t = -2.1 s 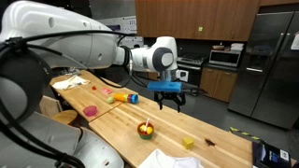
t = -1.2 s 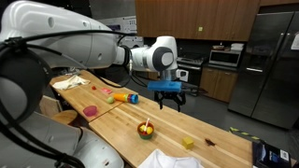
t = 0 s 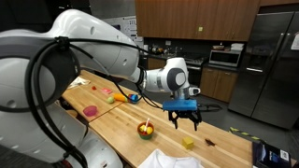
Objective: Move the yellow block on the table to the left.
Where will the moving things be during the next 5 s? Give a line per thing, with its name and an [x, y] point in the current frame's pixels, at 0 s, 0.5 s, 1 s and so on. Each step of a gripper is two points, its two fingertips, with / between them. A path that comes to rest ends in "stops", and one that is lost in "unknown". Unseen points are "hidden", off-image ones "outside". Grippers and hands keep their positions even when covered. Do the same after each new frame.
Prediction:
gripper: [194, 129]/[176, 128] [198, 138]/[181, 133] [198, 138]/[181, 133] [198, 138]/[181, 133] [198, 138]/[181, 133] [199, 132]/[182, 128] [198, 125]/[183, 122] [192, 128]/[177, 125] [192, 131]/[178, 128] [191, 130]/[178, 131] [191, 130]/[178, 131]

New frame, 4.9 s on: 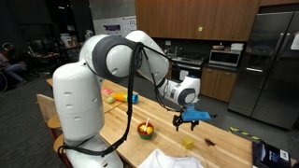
gripper: [191, 130]/[178, 131] [195, 133]/[181, 135] [198, 136]/[186, 138] [197, 134]/[185, 136] [195, 132]/[183, 134] [192, 128]/[179, 130] [194, 130]/[180, 132] [195, 133]/[181, 135] [193, 135]/[180, 136] [195, 138]/[182, 139] [196, 138]/[183, 140]

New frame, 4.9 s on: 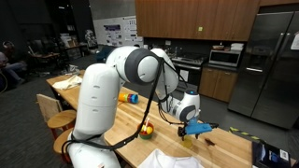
yellow block: [187, 141] [188, 141] [190, 140] [188, 134] [180, 126] [179, 123] [179, 122] [176, 122] [173, 119] [171, 118] [168, 117]
gripper: [196, 138]/[183, 140] [195, 139]/[183, 141] [193, 141]/[186, 142] [192, 135]/[185, 137] [181, 128]/[174, 129] [183, 124]/[176, 123] [183, 124]/[175, 123] [182, 124]/[174, 123] [175, 122]/[169, 119] stops

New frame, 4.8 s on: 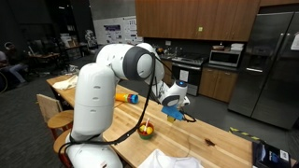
yellow block: [171, 118] [163, 116] [159, 116] [162, 117] [165, 117] [159, 117] [154, 116] stops
gripper: [174, 120]/[168, 117] [167, 119]/[161, 116] [162, 116]/[157, 114] [168, 118]/[163, 117] [169, 119]/[163, 117] [164, 118]/[158, 116] [156, 118]/[151, 116] [156, 117]/[151, 115] [157, 116]/[151, 114] stops

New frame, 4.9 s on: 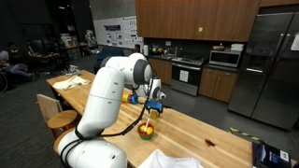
gripper: [158, 116]/[150, 114] [159, 115]/[150, 114] [157, 112]/[147, 113] [158, 110]/[148, 113] [152, 109]/[143, 111] [146, 111]/[137, 112] [145, 113]/[135, 112] [146, 114]/[136, 113] [147, 113]/[139, 116] [148, 113]/[141, 117] [147, 113]/[145, 115]

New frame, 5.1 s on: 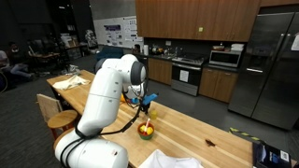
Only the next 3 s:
gripper: [147, 113]/[146, 115] [149, 113]/[149, 113] [150, 115]/[150, 115] [153, 118]/[153, 118] [149, 114]/[149, 114] [148, 109]/[148, 109] [152, 113]/[151, 113]

